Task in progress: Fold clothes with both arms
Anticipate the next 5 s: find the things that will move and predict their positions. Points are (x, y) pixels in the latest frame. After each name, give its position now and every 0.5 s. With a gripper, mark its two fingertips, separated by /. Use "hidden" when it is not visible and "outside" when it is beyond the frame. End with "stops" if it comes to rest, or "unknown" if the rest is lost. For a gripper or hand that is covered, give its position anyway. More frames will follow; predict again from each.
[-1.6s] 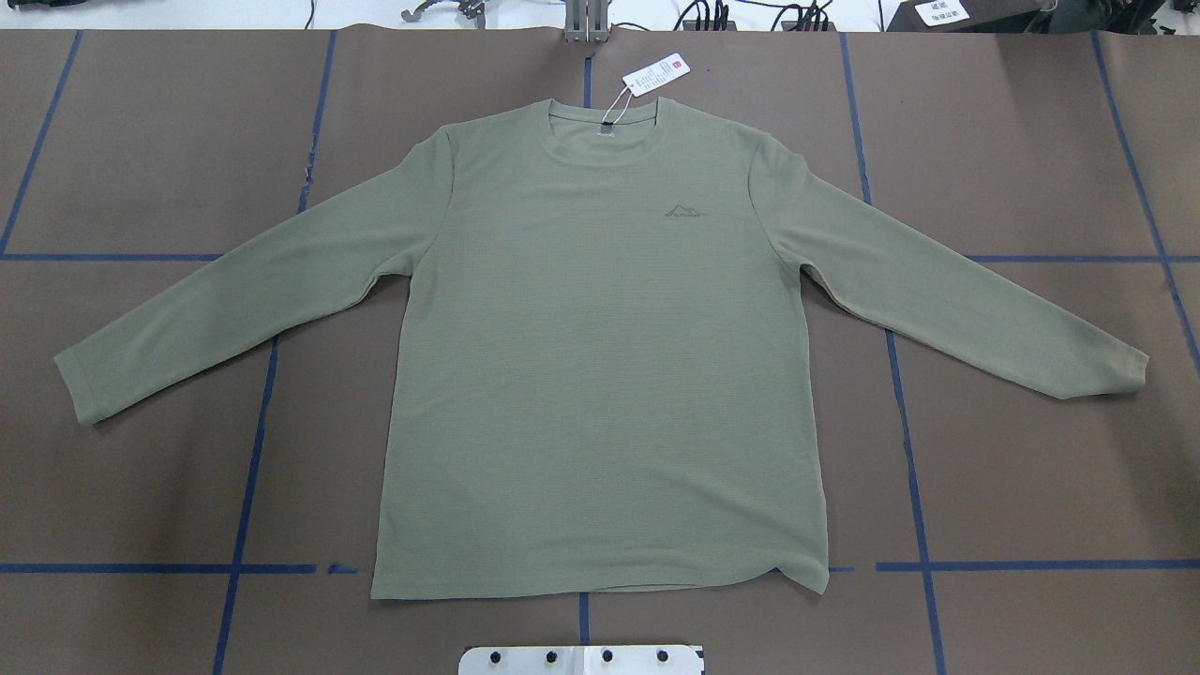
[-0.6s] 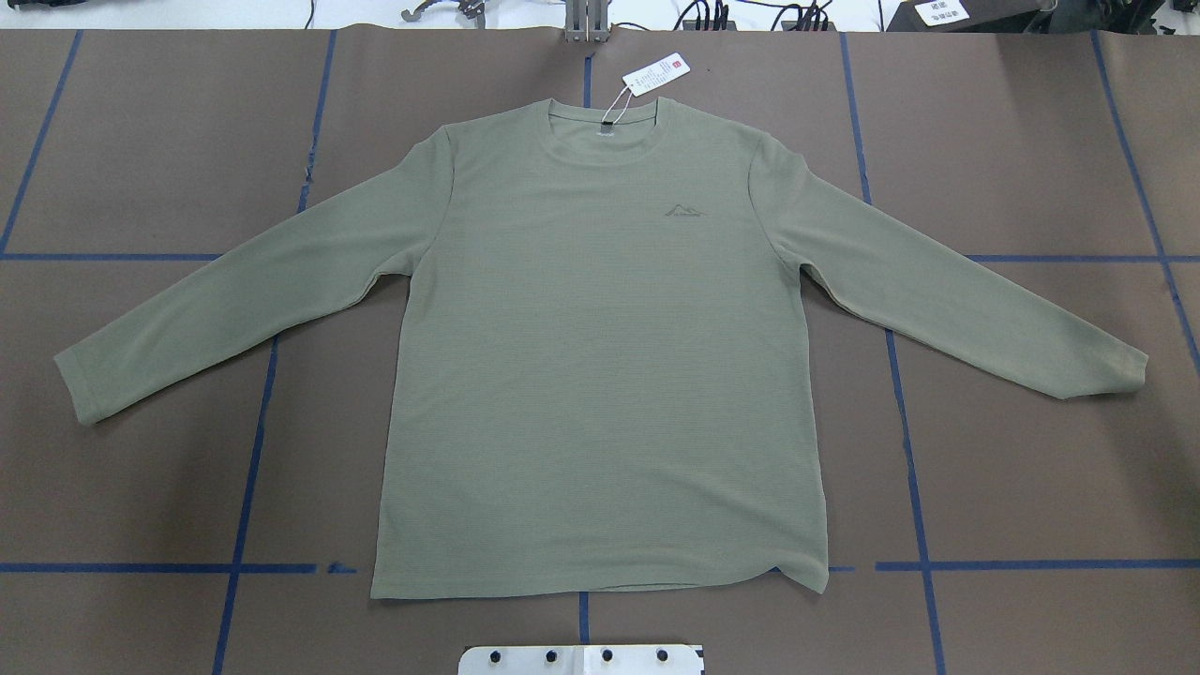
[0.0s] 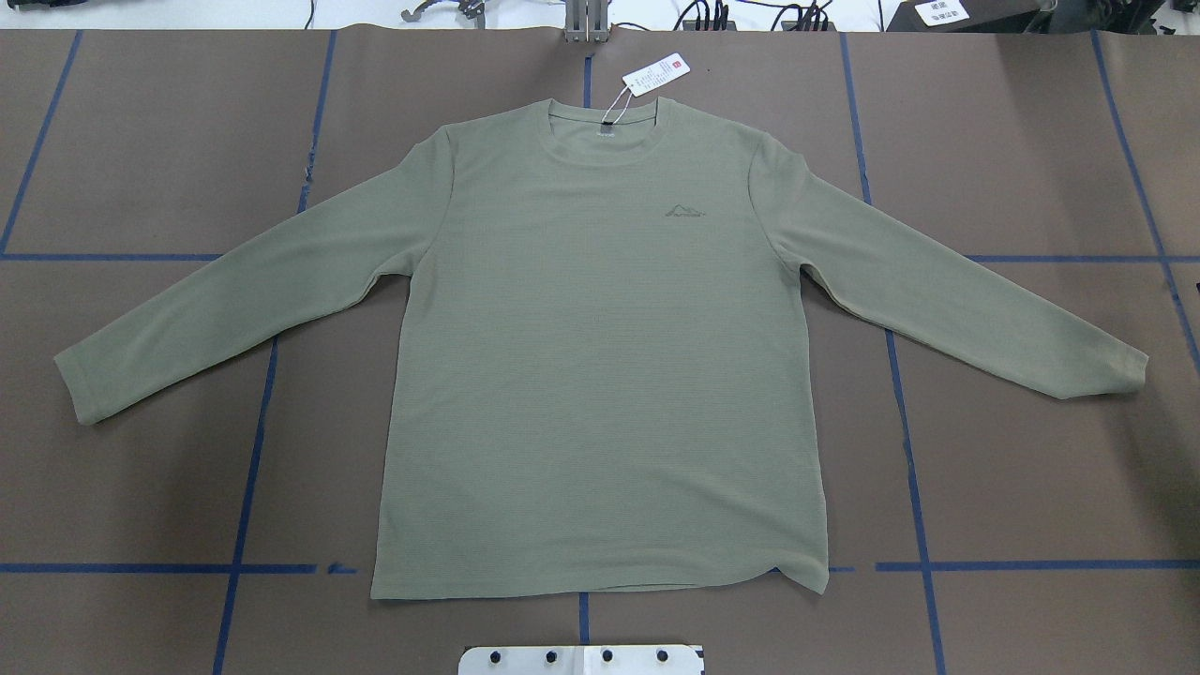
green long-sleeve shirt: (600, 337) (600, 337) (600, 337) (600, 337) (600, 337) (600, 337) (600, 337) (588, 336) (569, 340) stops
robot's right gripper: outside (1133, 350)/(1194, 340) (1110, 370)/(1171, 360) (1106, 377)/(1163, 368) (1109, 380)/(1134, 376) (1100, 369)/(1105, 368) (1074, 324)/(1078, 324) (930, 199)/(933, 199) (718, 124)/(723, 124) (512, 221)/(516, 220) (486, 272)/(490, 271)

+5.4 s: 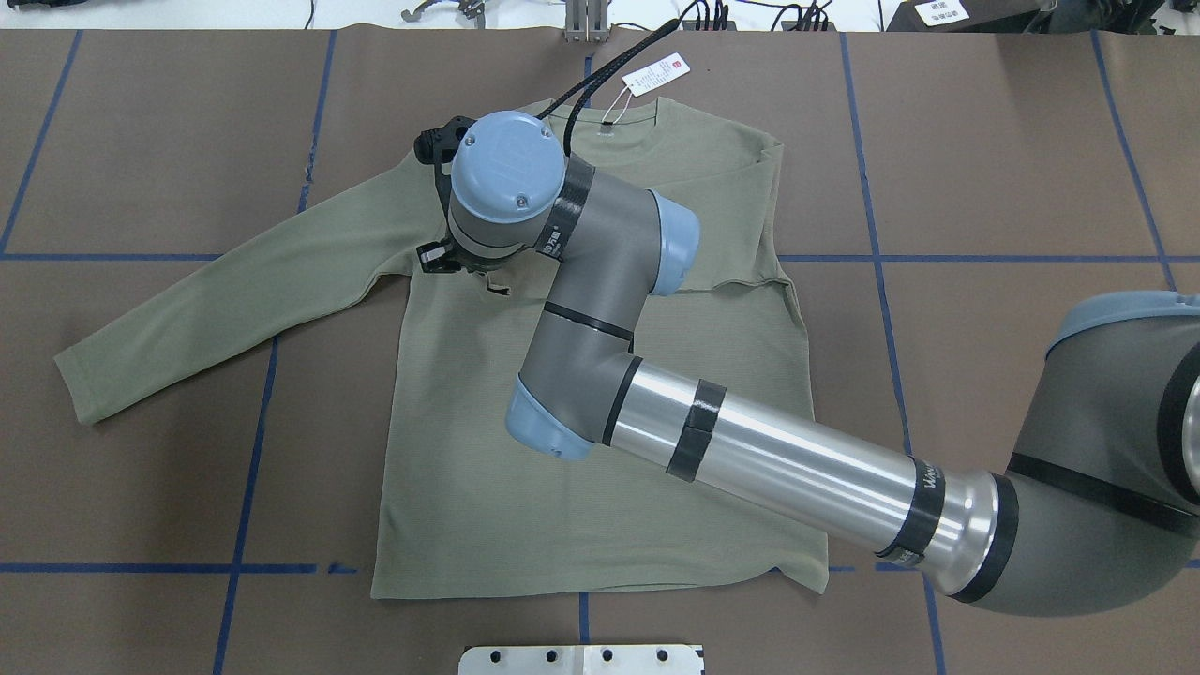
robot's left gripper: outside outside outside outside/(15, 274) (26, 363)/(89, 350) (44, 381)/(114, 363) (37, 382)/(108, 365) (39, 383)/(110, 366) (48, 382)/(109, 367) (77, 375)/(96, 370) (98, 373)/(100, 372)
robot's right gripper: (444, 256)/(450, 255) (392, 263)/(445, 255) (416, 266)/(491, 261) (553, 254)/(628, 255) (729, 267)/(803, 266) (838, 273)/(912, 267) (868, 276)/(942, 268) (870, 274)/(943, 266) (869, 273)/(943, 265) (868, 273)/(942, 265) (877, 271)/(952, 263)

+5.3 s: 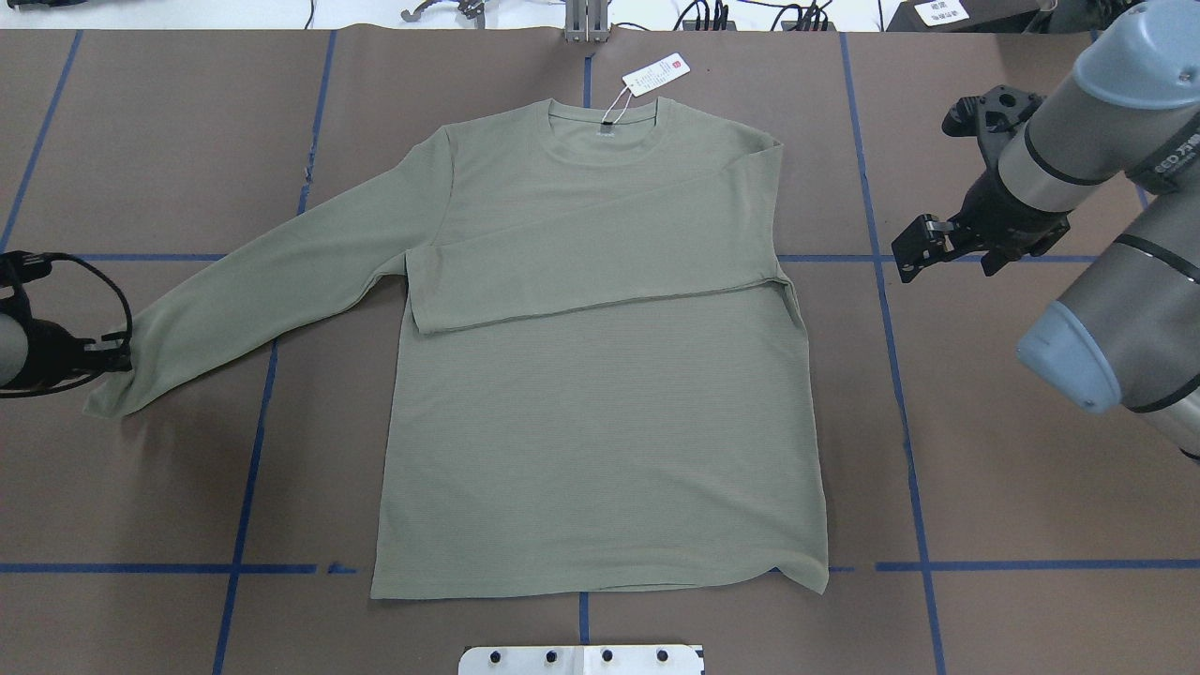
green long-sleeve shirt: (563, 343) (574, 343) (589, 348) (602, 353) stops
robot's left gripper: (128, 361)/(131, 360) (242, 245)/(245, 244) (385, 126)/(388, 125) (611, 153)/(613, 151) (697, 215)/(700, 213) (734, 251)/(736, 249) (733, 295)/(778, 269) (673, 281)/(743, 251) (519, 294)/(592, 277) (414, 305)/(491, 297) (398, 310)/(475, 302)
robot's right gripper: (904, 278)/(980, 272) (986, 295)/(1064, 290) (1077, 296)/(1159, 290) (1088, 294)/(1170, 291) (1088, 293)/(1169, 290) (1081, 287)/(1162, 284) (1065, 272)/(1144, 270) (1051, 268)/(1130, 266) (958, 317)/(1038, 321) (870, 408)/(944, 421) (814, 493)/(887, 505)

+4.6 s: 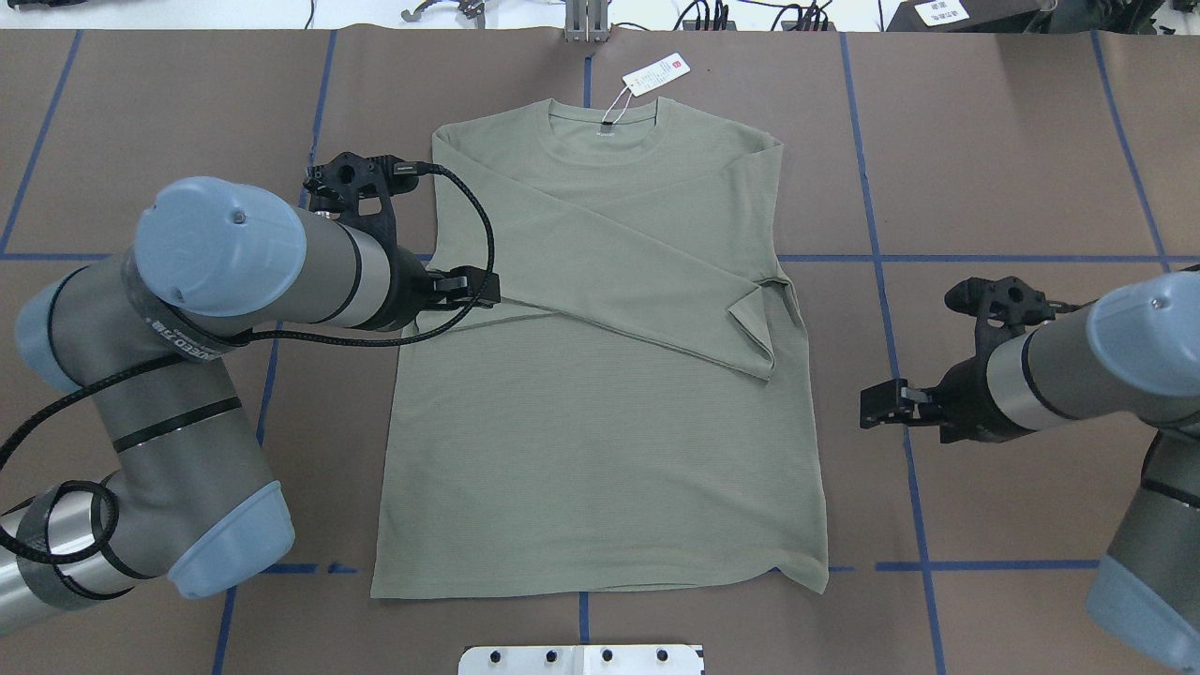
robot's left gripper: (411, 306)/(487, 298) (398, 310)/(474, 303) (398, 312)/(474, 304) (398, 312)/(475, 304) (397, 312)/(474, 304) (397, 312)/(474, 304) (398, 313)/(474, 305) (398, 314)/(474, 306) (385, 336)/(460, 325) (375, 469)/(447, 450) (366, 564)/(438, 539)
robot's right gripper: (863, 420)/(937, 433) (808, 501)/(881, 511) (779, 540)/(851, 547) (780, 554)/(845, 559) (790, 560)/(834, 563) (789, 564)/(842, 568) (791, 571)/(838, 573) (810, 573)/(815, 573) (800, 568)/(804, 568) (791, 551)/(795, 551) (790, 542)/(794, 542)

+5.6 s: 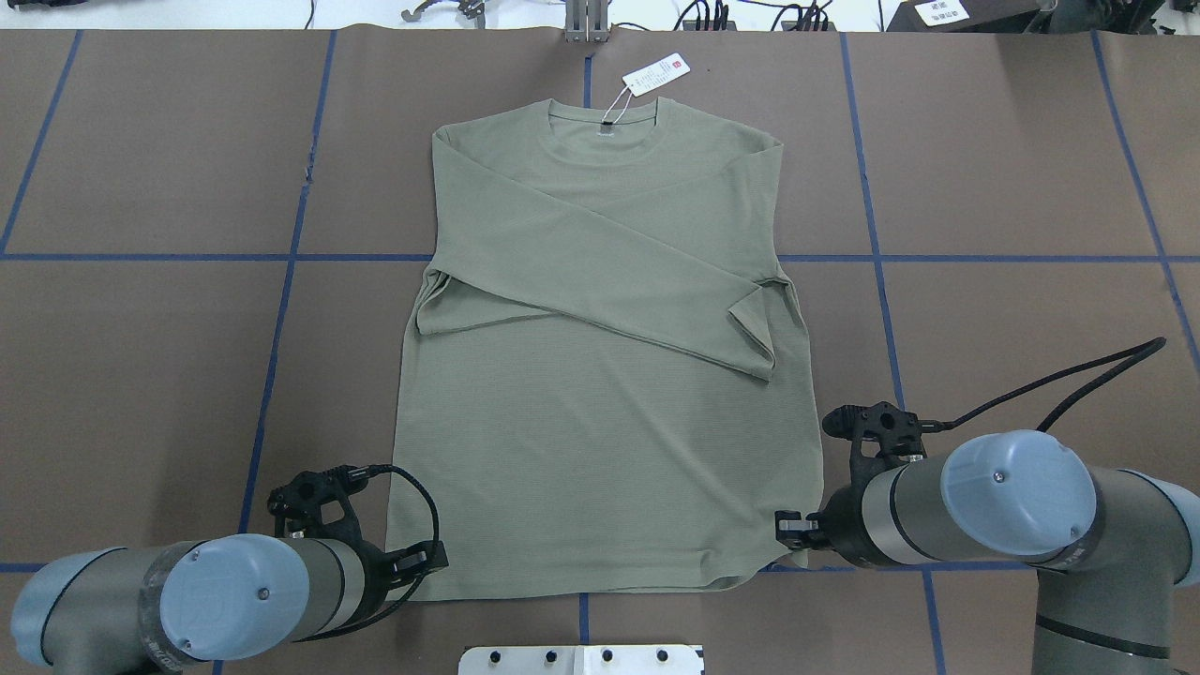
green long-sleeve shirt: (606, 358) (606, 358) (606, 358) (606, 358) (604, 360) (600, 388) (601, 412) (601, 402) (598, 350) (596, 303) (595, 289)
robot's left gripper: (368, 585)/(434, 561) (368, 584)/(426, 564) (383, 580)/(416, 569) (400, 575)/(402, 574) (390, 578)/(392, 577) (368, 609)/(371, 608) (366, 668)/(368, 667) (364, 603)/(367, 603) (343, 459)/(345, 458) (359, 322)/(361, 321) (366, 257)/(368, 257)
robot's right gripper: (791, 540)/(795, 541) (791, 540)/(795, 541) (791, 539)/(795, 539) (790, 538)/(794, 539) (796, 538)/(801, 539) (827, 559)/(831, 559) (843, 610)/(848, 611) (844, 559)/(848, 560) (823, 401)/(827, 403) (787, 259)/(791, 261) (778, 191)/(782, 192)

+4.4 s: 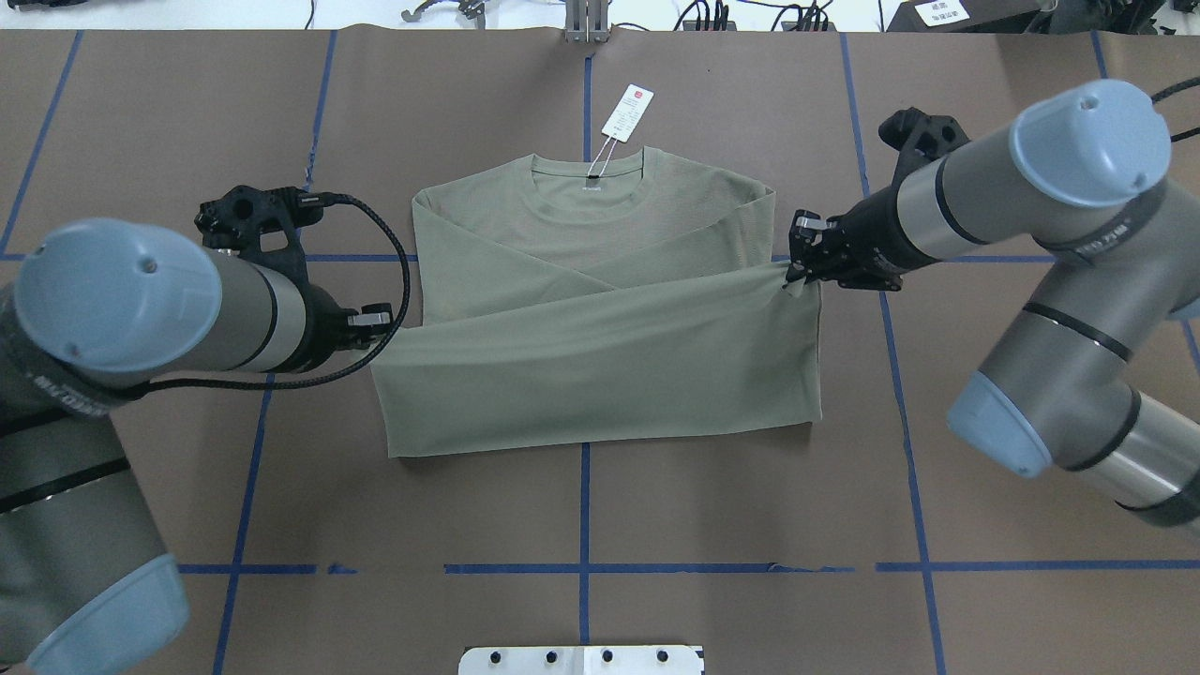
green long-sleeve shirt: (596, 306) (595, 291) (594, 282) stops
robot's left gripper: (359, 339)/(362, 338) (361, 265)/(363, 265) (375, 214)/(378, 213) (390, 189)/(392, 189) (397, 185)/(399, 184) (397, 178)/(399, 178) (398, 176)/(400, 175) (387, 179)/(420, 169) (368, 182)/(431, 163) stops
robot's right gripper: (790, 278)/(794, 280) (783, 199)/(786, 201) (755, 165)/(758, 167) (757, 162)/(760, 164) (766, 159)/(769, 161) (759, 161)/(762, 162) (752, 165)/(756, 167) (748, 163)/(765, 171) (738, 164)/(796, 189) (771, 289)/(833, 308) (777, 344)/(839, 361)

